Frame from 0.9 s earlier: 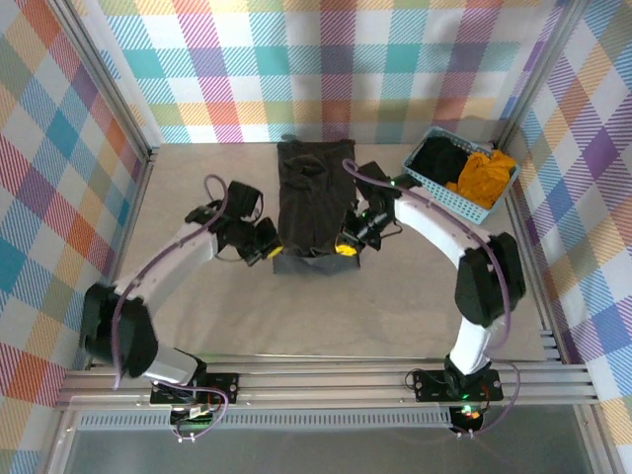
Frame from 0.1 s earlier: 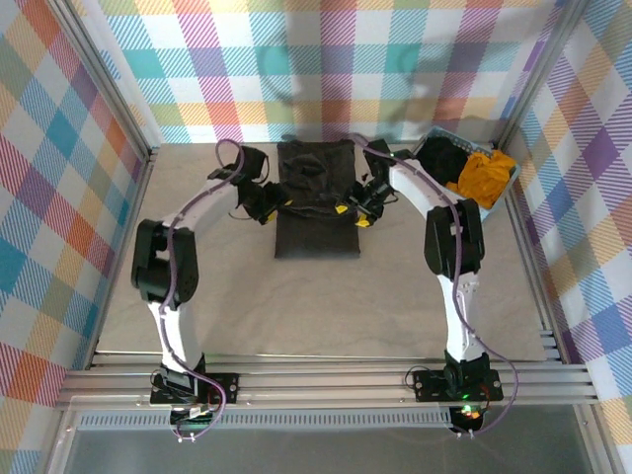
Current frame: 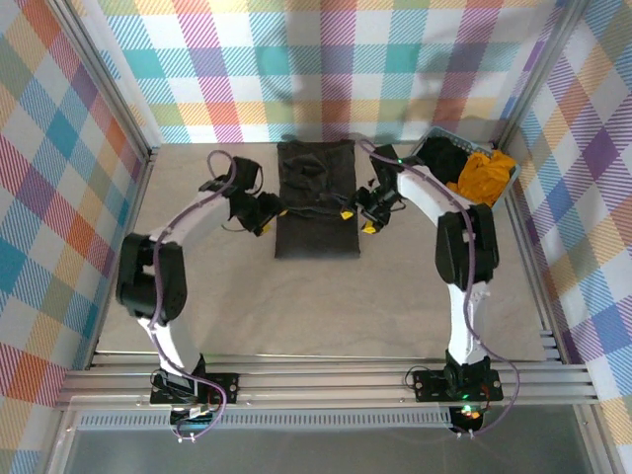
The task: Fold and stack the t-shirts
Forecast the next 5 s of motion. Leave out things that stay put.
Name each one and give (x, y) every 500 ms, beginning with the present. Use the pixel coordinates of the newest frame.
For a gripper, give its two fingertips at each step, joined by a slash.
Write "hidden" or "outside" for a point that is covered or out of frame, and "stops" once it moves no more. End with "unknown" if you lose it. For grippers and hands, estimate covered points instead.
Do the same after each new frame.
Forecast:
dark gray t-shirt: (317, 200) (317, 199) (317, 194) (317, 184) (315, 224) (313, 241) (315, 243) (313, 239) stops
robot's left gripper: (270, 225)/(282, 213) (278, 264)/(286, 248) (289, 242)/(290, 241) (281, 190)/(281, 189) (277, 270)/(277, 269) (264, 276)/(264, 276) (277, 223)/(278, 223) (266, 208)/(278, 193) (232, 244)/(258, 218) (305, 276)/(314, 260) (337, 275)/(342, 250)
robot's right gripper: (346, 217)/(362, 228) (348, 249)/(362, 262) (346, 239)/(347, 240) (350, 192)/(350, 193) (343, 282)/(344, 283) (352, 280)/(354, 281) (348, 224)/(349, 225) (347, 181)/(363, 196) (390, 221)/(418, 239) (377, 220)/(401, 237) (384, 221)/(408, 239)

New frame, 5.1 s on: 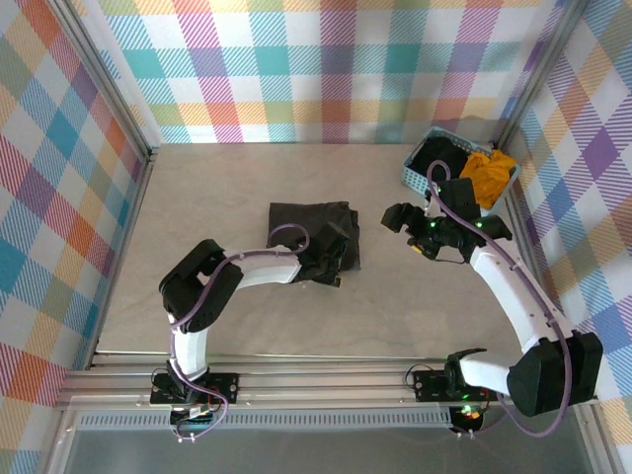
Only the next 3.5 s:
dark gray t-shirt: (313, 238) (276, 209) (203, 182) stops
robot's left gripper: (338, 274)/(343, 251) (297, 232)/(297, 230) (224, 203)/(225, 201) (209, 214)/(224, 187) (174, 240)/(196, 210) (172, 270)/(204, 253) (191, 242)/(223, 235) (191, 241)/(224, 234)
robot's right gripper: (385, 222)/(408, 240) (386, 233)/(409, 251) (385, 234)/(408, 253) (390, 233)/(417, 254) (416, 229)/(450, 241) (423, 245)/(457, 250) (424, 226)/(457, 230) (419, 228)/(452, 229)

